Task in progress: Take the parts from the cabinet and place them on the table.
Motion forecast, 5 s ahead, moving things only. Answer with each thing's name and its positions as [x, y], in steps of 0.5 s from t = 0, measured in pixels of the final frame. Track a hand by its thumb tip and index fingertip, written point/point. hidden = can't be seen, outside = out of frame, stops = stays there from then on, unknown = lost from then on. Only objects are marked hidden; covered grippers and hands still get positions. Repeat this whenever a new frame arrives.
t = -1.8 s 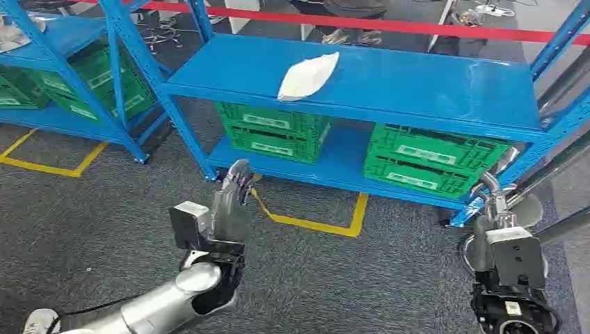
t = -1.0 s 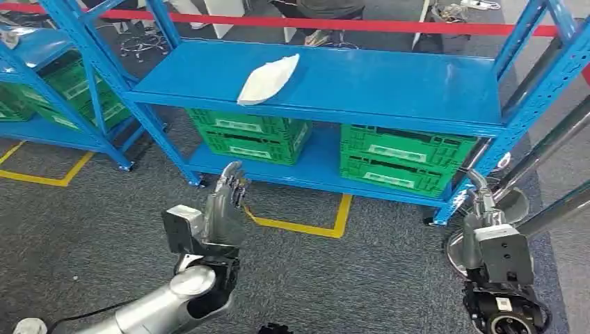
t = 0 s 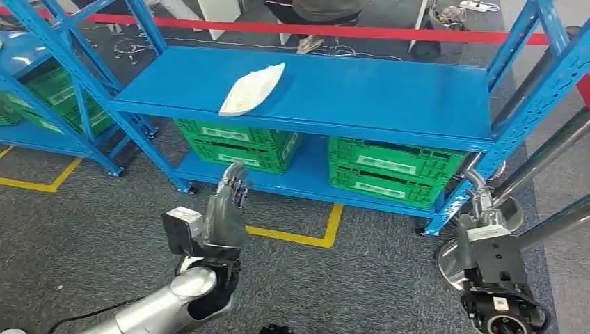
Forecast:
white curved plastic cover: [252, 89] [279, 98] [299, 105] [315, 111] [330, 117] [356, 128] [385, 140] [399, 152] [406, 165] [403, 173] [406, 183]
right robot hand: [464, 217]/[467, 171] [467, 219]/[470, 175] [468, 220]/[471, 176] [467, 220]/[471, 175] [466, 219]/[470, 174] [468, 219]/[472, 174] [470, 220]/[474, 175] [469, 219]/[473, 174] [472, 221]/[476, 176] [473, 221]/[478, 176] [475, 220]/[481, 177]

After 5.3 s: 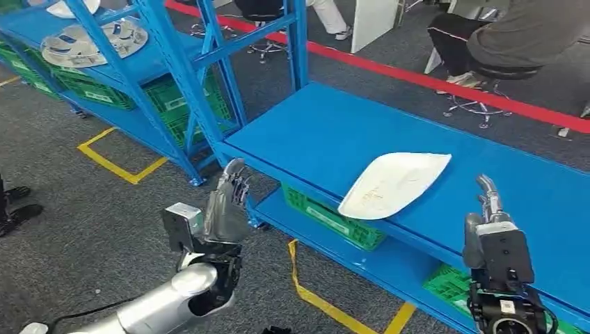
white curved plastic cover: [394, 185] [408, 190] [405, 190] [405, 190] [405, 190] [405, 190] [405, 190] [405, 190] [405, 190] [407, 191] [411, 193]
right robot hand: [472, 216]/[479, 176] [400, 224]/[439, 187] [388, 237]/[412, 186] [386, 236]/[405, 185] [385, 237]/[398, 184] [382, 238]/[391, 184] [377, 239]/[382, 184] [369, 243]/[370, 188] [367, 252]/[362, 199] [384, 245]/[381, 194] [400, 236]/[400, 188]

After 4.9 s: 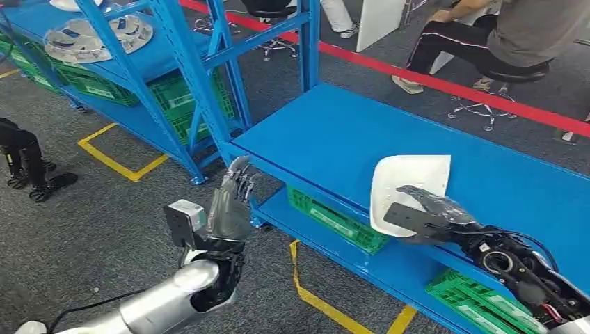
white curved plastic cover: [409, 194] [419, 189] [428, 185] [435, 180] [437, 179] [434, 166] [430, 149] [454, 132] [468, 128] [471, 133] [474, 137]
left robot hand: [230, 183]/[249, 157] [230, 184]/[247, 158] [230, 184]/[248, 158] [228, 184]/[246, 158] [228, 184]/[245, 158] [227, 184]/[244, 158] [225, 184]/[244, 159] [234, 188]/[248, 162] [243, 192]/[249, 164] [252, 195]/[247, 164] [260, 198]/[246, 164]
right robot hand: [396, 237]/[396, 189] [412, 232]/[413, 184] [419, 226]/[415, 189] [420, 210]/[423, 190] [420, 207]/[424, 190] [424, 190]/[438, 178] [430, 170]/[455, 164] [447, 161]/[477, 143] [455, 163]/[485, 139] [453, 172]/[483, 146] [451, 180]/[482, 152]

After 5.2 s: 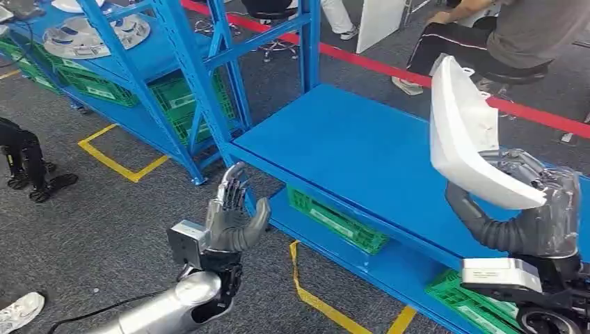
white curved plastic cover: [476, 139] [484, 143] [487, 149] [488, 156] [489, 164] [483, 164] [480, 166] [477, 168] [476, 169] [473, 171] [464, 169]
right robot hand: [451, 184]/[481, 155] [454, 181]/[490, 156] [452, 182]/[490, 165] [447, 186]/[485, 178] [442, 189]/[480, 192] [448, 191]/[488, 193] [447, 191]/[485, 194] [444, 190]/[480, 196] [442, 192]/[480, 197] [438, 193]/[479, 198] [431, 192]/[469, 196]

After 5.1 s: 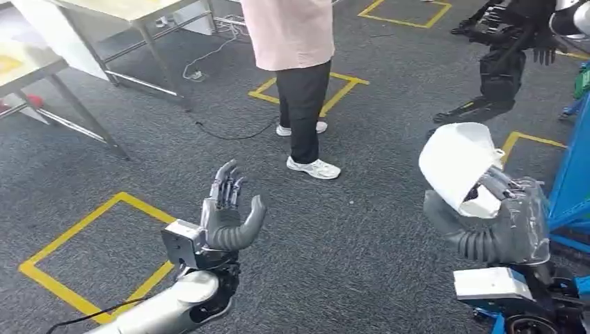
white curved plastic cover: [462, 169] [470, 171] [472, 172] [470, 172] [467, 172] [469, 172] [461, 173] [466, 173] [466, 179] [465, 183] [460, 183]
left robot hand: [258, 197]/[235, 161] [266, 197]/[245, 161] [269, 197]/[249, 161] [270, 197]/[249, 161] [266, 197]/[246, 161] [271, 197]/[251, 161] [266, 195]/[244, 159] [270, 193]/[251, 157] [277, 193]/[257, 156] [283, 195]/[264, 157] [284, 198]/[265, 160]
right robot hand: [430, 192]/[467, 196] [438, 194]/[477, 198] [439, 195]/[480, 199] [437, 195]/[479, 199] [434, 194]/[476, 198] [437, 195]/[478, 198] [431, 195]/[471, 198] [433, 196]/[476, 200] [434, 201]/[475, 205] [434, 204]/[474, 209] [430, 204]/[471, 209]

